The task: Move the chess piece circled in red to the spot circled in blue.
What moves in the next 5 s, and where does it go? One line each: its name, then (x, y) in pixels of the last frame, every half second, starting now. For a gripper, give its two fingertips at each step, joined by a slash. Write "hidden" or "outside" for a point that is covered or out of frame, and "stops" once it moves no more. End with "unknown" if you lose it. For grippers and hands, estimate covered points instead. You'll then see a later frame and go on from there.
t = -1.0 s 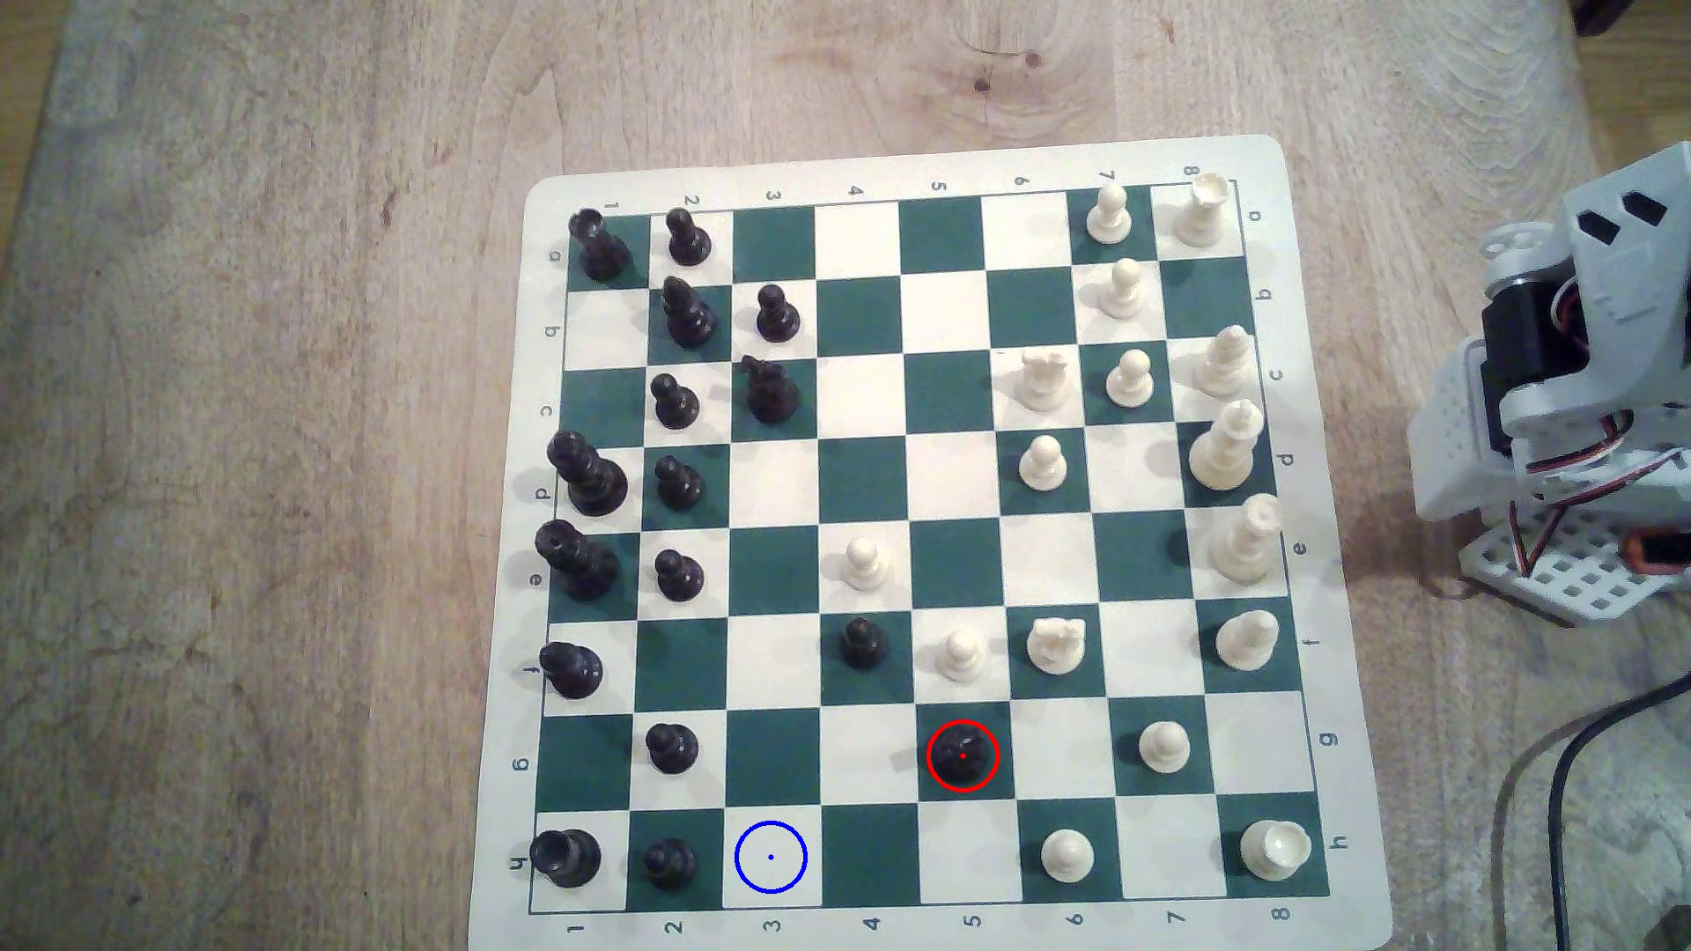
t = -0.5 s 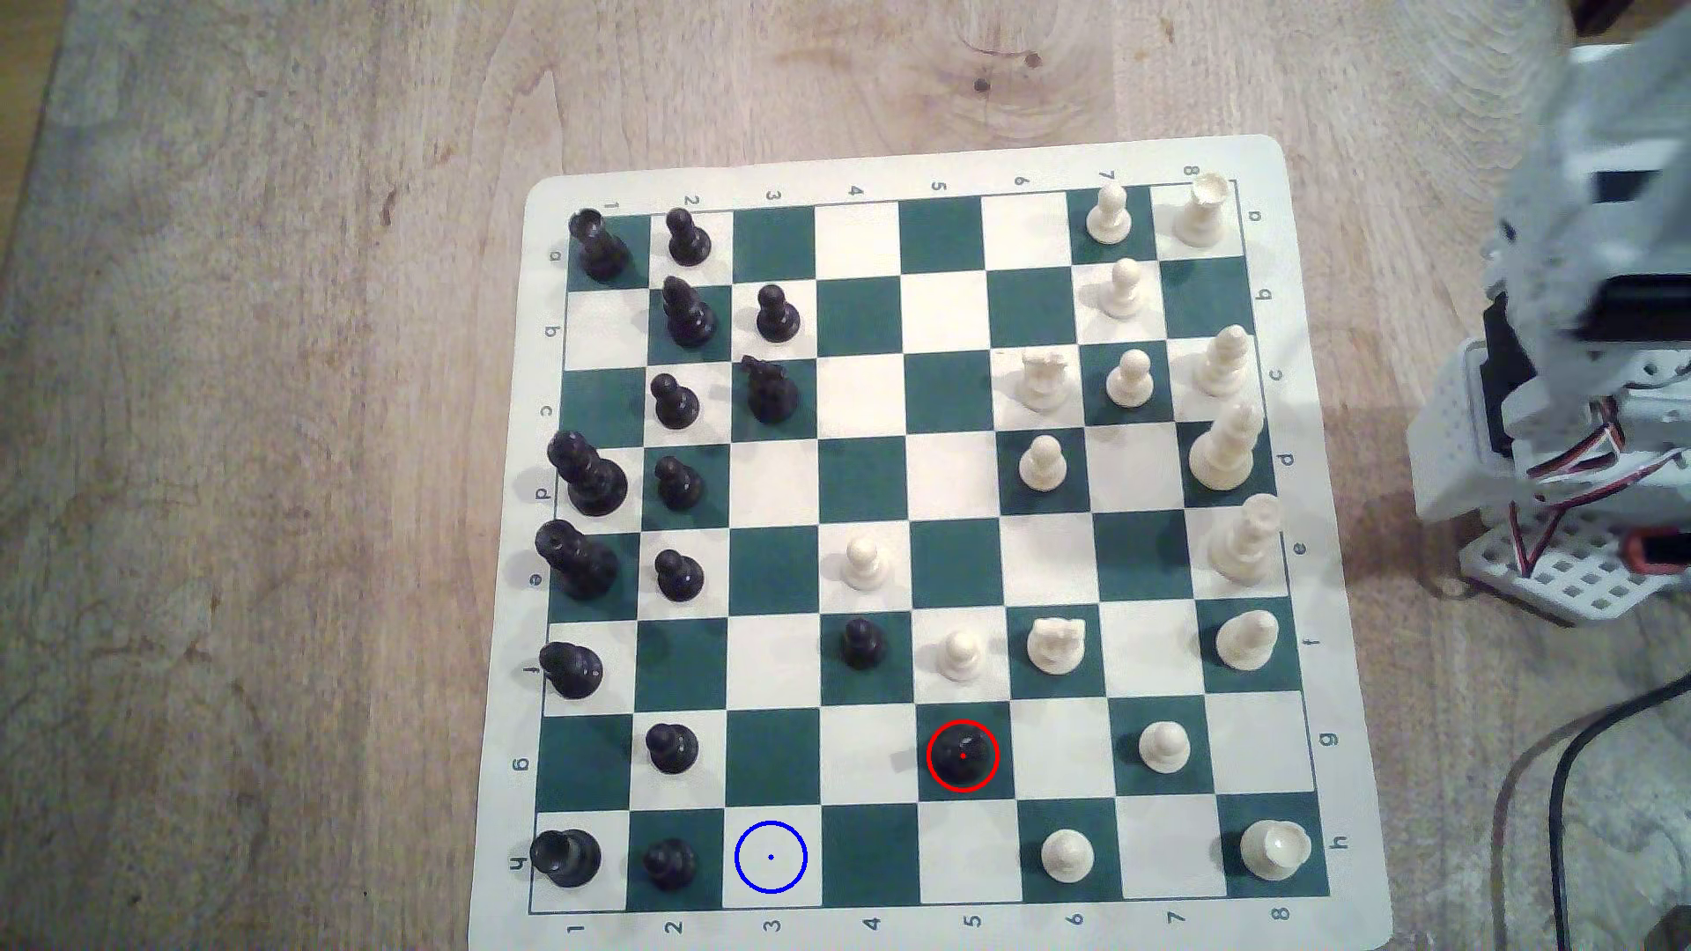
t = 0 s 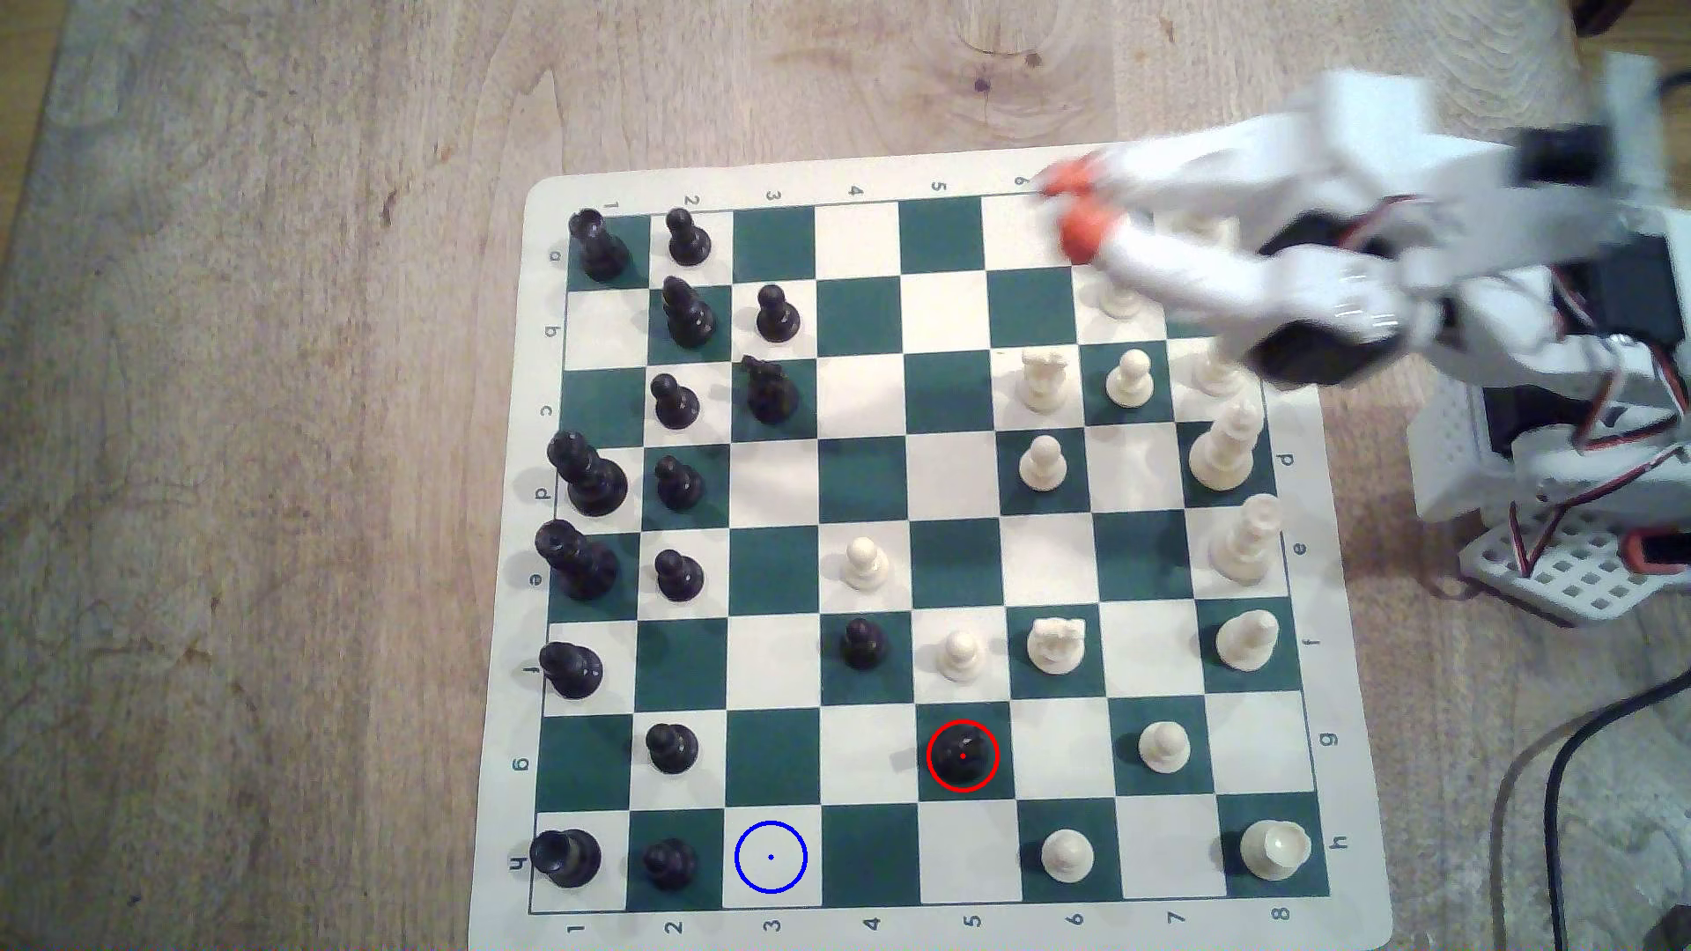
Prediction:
gripper: (1011, 273)/(1011, 272) (989, 504)/(982, 477) (1037, 631)/(1018, 589) (1017, 724)/(996, 680) (1002, 753)/(980, 708) (994, 757)/(972, 712) (968, 767)/(947, 721) (962, 773)/(943, 731) (971, 780)/(958, 756) (976, 794)/(966, 774) (966, 783)/(963, 776)

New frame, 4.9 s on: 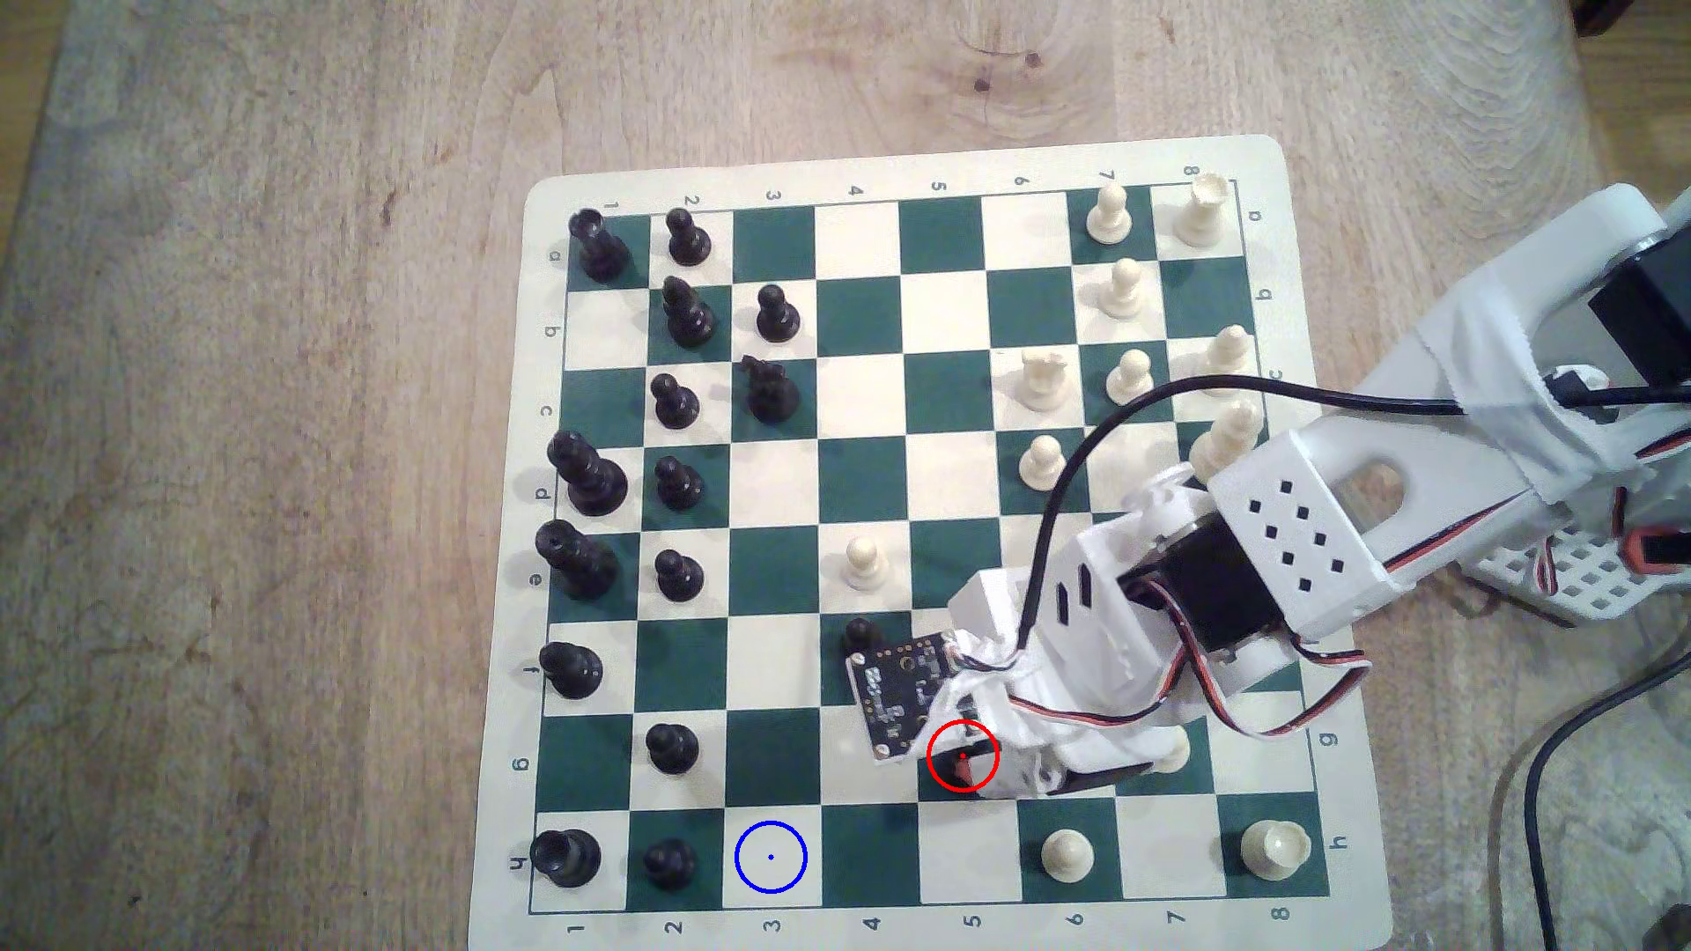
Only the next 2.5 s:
black chess piece: (962, 755) (872, 779) (790, 843) (753, 850) stops
gripper: (976, 792)/(972, 785) (898, 809)/(895, 801) (807, 882)/(804, 874) (776, 900)/(773, 892) (778, 885)/(775, 877) (787, 887)/(784, 879)

